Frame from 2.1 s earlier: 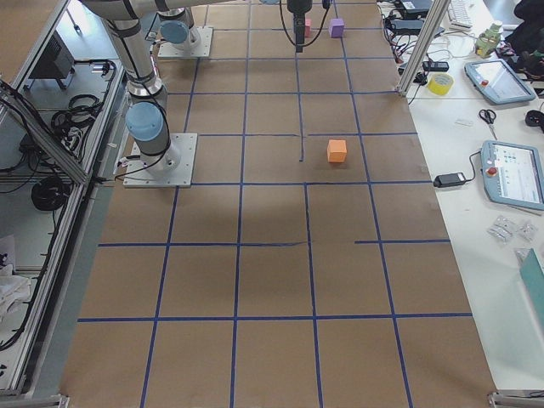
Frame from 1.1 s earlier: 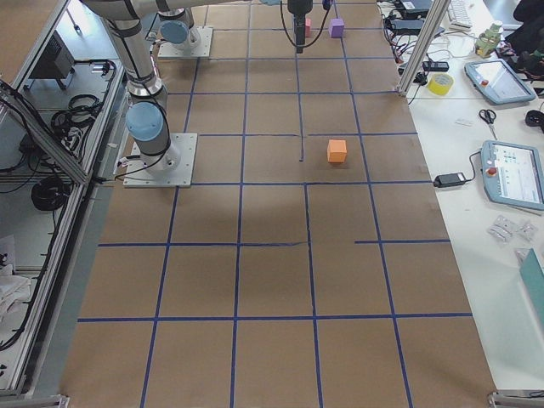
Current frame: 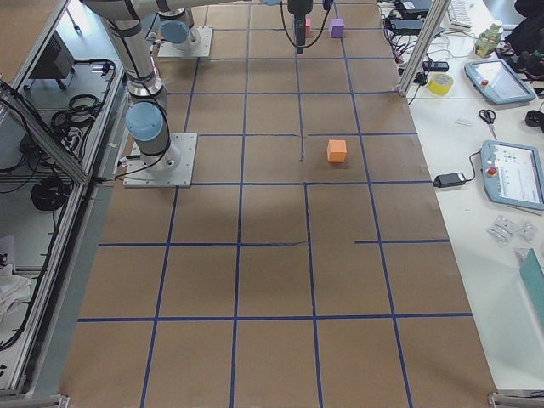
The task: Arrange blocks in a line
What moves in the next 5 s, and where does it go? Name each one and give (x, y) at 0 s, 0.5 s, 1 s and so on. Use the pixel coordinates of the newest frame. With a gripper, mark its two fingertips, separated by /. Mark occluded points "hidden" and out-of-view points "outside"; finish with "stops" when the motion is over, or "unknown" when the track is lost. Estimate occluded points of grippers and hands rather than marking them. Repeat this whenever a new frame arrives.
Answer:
robot's right gripper: (299, 38)/(300, 54) (301, 36)/(302, 51) (303, 35)/(304, 50) (316, 48)/(316, 64) (328, 84)/(329, 100) (337, 116)/(339, 132) (342, 135)/(344, 151) (340, 140)/(342, 156) (339, 143)/(342, 156) (339, 145)/(341, 156) (343, 142)/(346, 153)

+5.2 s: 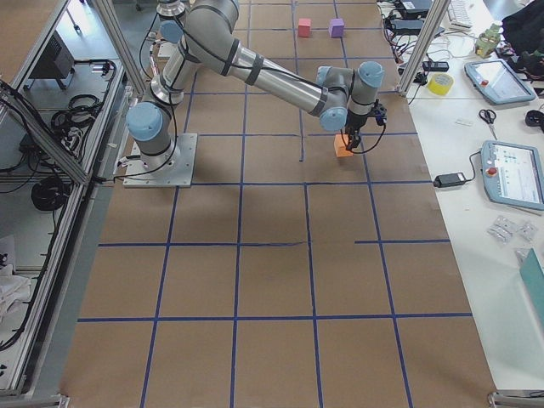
orange cube: (343, 145) (340, 121) (335, 102) (327, 92) (320, 83) stops
robot's right gripper: (346, 139)/(349, 150) (346, 117)/(347, 127) (337, 92)/(337, 101) (326, 80)/(327, 88) (321, 77)/(322, 85) (319, 77)/(320, 85) (318, 78)/(319, 86) (318, 78)/(319, 86) (318, 78)/(319, 87) (318, 74)/(319, 87) (325, 55)/(325, 69)

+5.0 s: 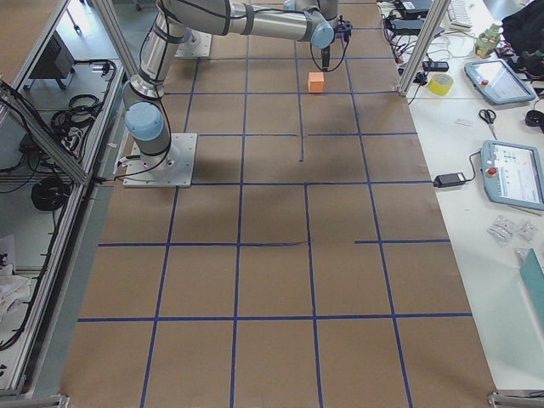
orange cube: (316, 82) (316, 82) (316, 82) (316, 82) (316, 82) (317, 81) (318, 79) (319, 69) (322, 47) (323, 28) (320, 24)
robot's left gripper: outside outside (313, 15)/(319, 24) (320, 47)/(327, 58) (320, 66)/(327, 78) (321, 75)/(323, 87) (321, 79)/(321, 89) (325, 65)/(326, 72) (326, 39)/(329, 46) (325, 25)/(327, 31) (322, 22)/(322, 28)
robot's right gripper: (324, 57)/(325, 71) (317, 36)/(318, 51) (301, 28)/(300, 44) stops

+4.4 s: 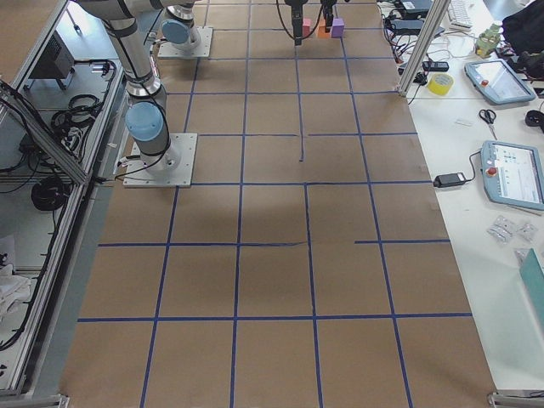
robot's left gripper: (326, 27)/(328, 33) (322, 22)/(323, 28) (321, 23)/(321, 29) (325, 22)/(325, 28) (325, 23)/(326, 29) (326, 25)/(326, 31) (325, 27)/(326, 32) (325, 27)/(325, 33) (325, 25)/(326, 32) (327, 10)/(328, 20) outside/(323, 4)

